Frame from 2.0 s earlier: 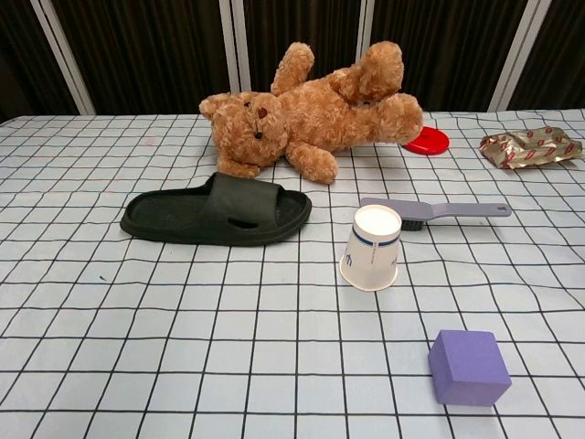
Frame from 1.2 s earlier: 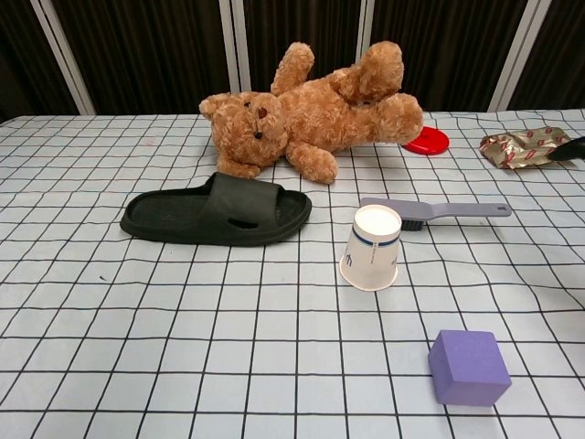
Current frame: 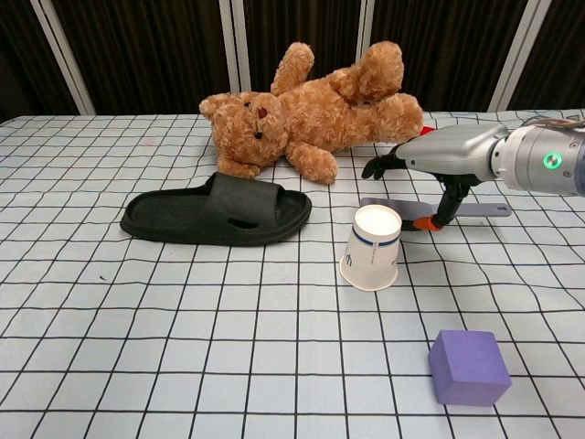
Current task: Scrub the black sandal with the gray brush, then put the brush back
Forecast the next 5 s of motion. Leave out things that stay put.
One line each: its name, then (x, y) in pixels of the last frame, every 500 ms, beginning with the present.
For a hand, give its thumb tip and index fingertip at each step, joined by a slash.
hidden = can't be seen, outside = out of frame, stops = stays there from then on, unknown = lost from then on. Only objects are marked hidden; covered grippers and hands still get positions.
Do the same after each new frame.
gray brush: (426, 212) (426, 212) (426, 212) (426, 211) (424, 211) (414, 208) (393, 192) (360, 179) (308, 172) (288, 174) (257, 175)
left robot hand: outside outside outside outside outside outside outside outside (56, 283)/(119, 192) (111, 259)/(160, 191) (91, 272)/(138, 211)
right robot hand: (413, 223)/(363, 177) (409, 224)/(370, 192) (405, 222)/(369, 193) (404, 222)/(375, 198) (402, 221)/(378, 198) (395, 220)/(370, 196) (373, 203)/(348, 177) (340, 192)/(316, 162) (283, 185)/(261, 154) (261, 185)/(240, 155) (231, 187)/(210, 157)

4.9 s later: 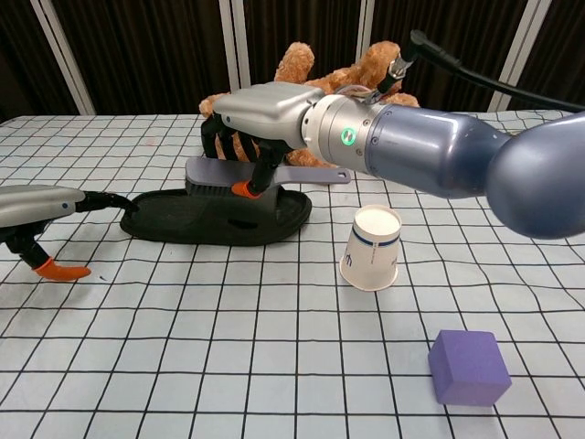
gray brush: (259, 176) (251, 170) (231, 193) (241, 194) (257, 194) (254, 198) (243, 201) (283, 192) (294, 183) (355, 149) (474, 140)
black sandal: (218, 212) (217, 210) (207, 210) (207, 209) (207, 207) (206, 206) (201, 205) (197, 201) stops
left robot hand: (90, 271)/(137, 209) (95, 275)/(142, 217) (85, 275)/(132, 218) (88, 278)/(134, 219) (90, 280)/(136, 221) (89, 279)/(135, 221) (83, 279)/(131, 220) (80, 278)/(128, 219) (80, 277)/(129, 211) (67, 254)/(122, 146) (0, 252)/(43, 144)
right robot hand: (232, 188)/(211, 158) (226, 182)/(204, 152) (204, 205)/(185, 175) (211, 205)/(194, 176) (226, 206)/(209, 177) (224, 211)/(206, 181) (213, 214)/(197, 184) (251, 202)/(236, 175) (261, 194)/(247, 166) (324, 162)/(306, 133) (441, 149)/(426, 124)

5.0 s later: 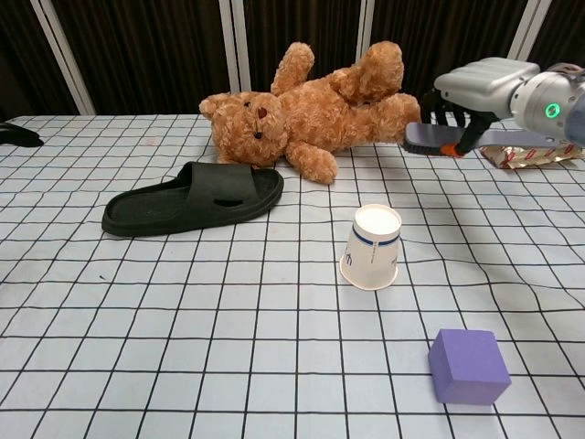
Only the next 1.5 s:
gray brush: (474, 140) (506, 187) (518, 219) (518, 228)
left robot hand: (0, 252)/(43, 144) (0, 265)/(52, 158) (0, 275)/(55, 169) (0, 273)/(34, 166)
right robot hand: (441, 149)/(426, 124) (477, 195)/(459, 169) (500, 221)/(463, 188) (512, 224)/(460, 174)

